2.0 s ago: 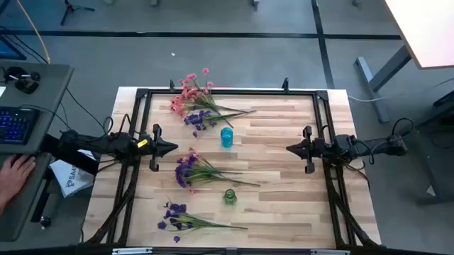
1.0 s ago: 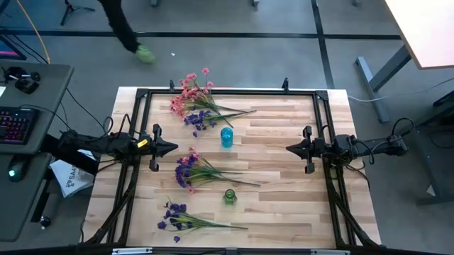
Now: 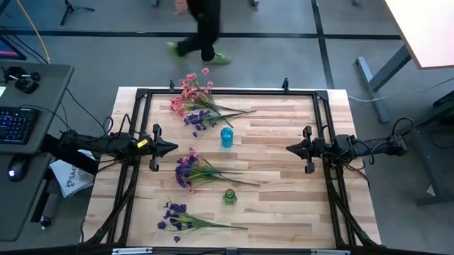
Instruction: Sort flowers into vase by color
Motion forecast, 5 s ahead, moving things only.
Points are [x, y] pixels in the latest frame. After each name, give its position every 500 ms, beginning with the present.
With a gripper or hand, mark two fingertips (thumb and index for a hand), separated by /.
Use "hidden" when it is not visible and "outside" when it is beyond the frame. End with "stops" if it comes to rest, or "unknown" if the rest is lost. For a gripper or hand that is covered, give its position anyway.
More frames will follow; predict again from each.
purple flower bunch: [210, 119] [210, 119] [210, 119] [210, 119] [210, 119] [210, 119] [210, 119] [210, 119] [210, 115] [210, 97] [211, 79]
human hand: [185, 11]/[179, 15] [305, 12]/[299, 18] outside [416, 4]/[419, 9] outside outside outside outside outside outside outside
robot's right gripper: [286, 149]/[286, 149] [286, 149]/[286, 149] [286, 149]/[286, 149] [286, 149]/[286, 149] [323, 105]/[323, 105] [262, 105]/[262, 105] [242, 111]/[243, 109] [241, 117]/[241, 110] [241, 120]/[240, 113] [240, 117]/[240, 117] [241, 95]/[241, 95]

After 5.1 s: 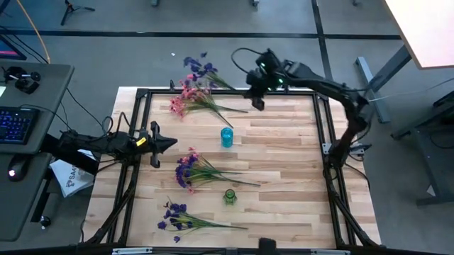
purple flower bunch: [211, 75] [221, 72] [228, 69] [228, 68] [227, 67] [225, 70] [218, 74] [204, 82] [204, 86] [204, 90] [206, 95]
robot's left gripper: [177, 141]/[177, 141] [139, 115]/[139, 115] [175, 107]/[176, 107] [221, 99]/[221, 106] [235, 104]/[234, 112] [236, 103]/[235, 112] [235, 108]/[235, 108] [219, 104]/[219, 104] [223, 112]/[223, 112] [219, 110]/[219, 110] [220, 113]/[220, 114]
robot's right gripper: [244, 98]/[244, 98] [248, 114]/[248, 114] [242, 109]/[242, 109] [239, 108]/[239, 108] [234, 114]/[234, 114] [232, 118]/[232, 118] [232, 122]/[232, 120] [242, 120]/[241, 111] [250, 114]/[250, 105] stops

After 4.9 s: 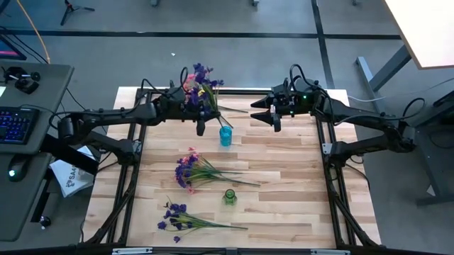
purple flower bunch: [205, 94] [209, 101] [221, 115] stops
purple flower bunch: [201, 173] [201, 173] [201, 173] [201, 173] [201, 173] [201, 173] [201, 173] [198, 172] [192, 169] [181, 151] [178, 127]
robot's left gripper: [220, 114]/[220, 114] [219, 118]/[220, 123] [210, 123]/[212, 131] [191, 131]/[195, 137] [180, 146]/[185, 152] [180, 151]/[182, 157] [180, 144]/[183, 150] [183, 143]/[186, 149] [182, 139]/[184, 145] [168, 119]/[167, 126] [169, 113]/[169, 122]
robot's right gripper: [250, 115]/[251, 106] [250, 115]/[251, 106] [250, 115]/[251, 106] [256, 127]/[255, 118] [263, 173]/[261, 163] [236, 178]/[237, 167] [230, 175]/[230, 165] [229, 174]/[229, 168] [224, 162]/[224, 162] [223, 151]/[223, 151] [236, 122]/[236, 122]

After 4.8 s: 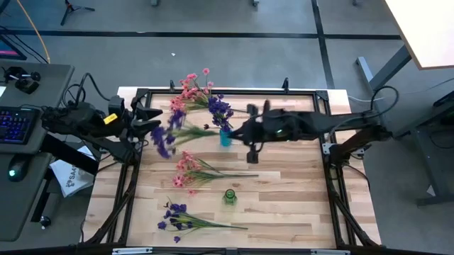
purple flower bunch: [179, 134] [176, 116] [171, 104] [161, 111] [163, 108] [164, 108] [166, 108] [170, 108] [186, 104] [201, 100] [212, 107]
robot's left gripper: [163, 112]/[162, 121] [195, 116]/[197, 128] [210, 120]/[211, 133] [209, 119]/[210, 132] [202, 120]/[202, 122] [200, 119]/[200, 119] [187, 125]/[187, 125] [193, 119]/[193, 119] [211, 116]/[211, 116] [218, 116]/[218, 116] [224, 124]/[224, 124]
robot's right gripper: [229, 135]/[229, 135] [231, 112]/[231, 112] [213, 123]/[213, 123] [207, 127]/[207, 127] [207, 126]/[207, 126] [207, 128]/[207, 125] [225, 113]/[230, 97] [235, 114]/[241, 98] [235, 111]/[242, 96] [234, 115]/[241, 100] [234, 115]/[241, 101]

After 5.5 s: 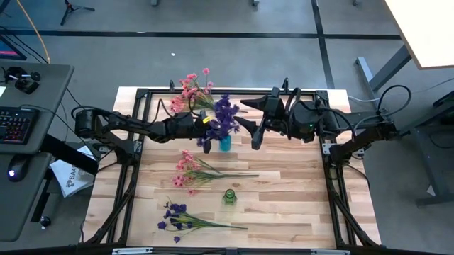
purple flower bunch: [224, 120] [223, 121] [219, 125] stops
robot's left gripper: [225, 132]/[225, 132] [223, 134]/[223, 134] [217, 129]/[219, 136] [215, 123]/[217, 132] [194, 129]/[197, 138] [184, 166]/[184, 175] [185, 164]/[185, 173] [185, 161]/[186, 170] [185, 160]/[187, 169] stops
robot's right gripper: [234, 116]/[241, 102] [234, 115]/[241, 101] [234, 115]/[241, 101] [234, 115]/[241, 101] [235, 115]/[242, 100] [243, 151]/[246, 138] [245, 223]/[245, 210] [235, 238]/[235, 224] [223, 231]/[223, 218] [221, 233]/[220, 220] [223, 224]/[223, 223]

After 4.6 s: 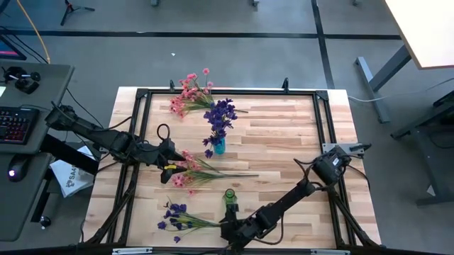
purple flower bunch: [190, 222] [192, 219] [192, 184] [211, 138] [247, 94] [232, 87] [218, 81] [212, 79] [189, 75] [167, 77] [169, 92]
green glass vase: [230, 197] [229, 194] [228, 188] stops
robot's left gripper: [185, 160]/[187, 169] [185, 154]/[185, 162] [167, 115]/[166, 127] [159, 105]/[159, 119] [194, 96]/[198, 109] [246, 100]/[246, 115] [254, 103]/[253, 120] [254, 107]/[254, 110] [241, 99]/[241, 99] [187, 90]/[187, 90] [187, 111]/[187, 111]
robot's right gripper: [220, 234]/[219, 221] [224, 220]/[224, 219] [223, 181]/[223, 181] [257, 152]/[257, 152] [292, 120]/[292, 120] [276, 113]/[276, 113] [251, 116]/[251, 116] [249, 113]/[249, 113] [256, 106]/[259, 95] [278, 93]/[287, 73] [270, 92]/[281, 74]

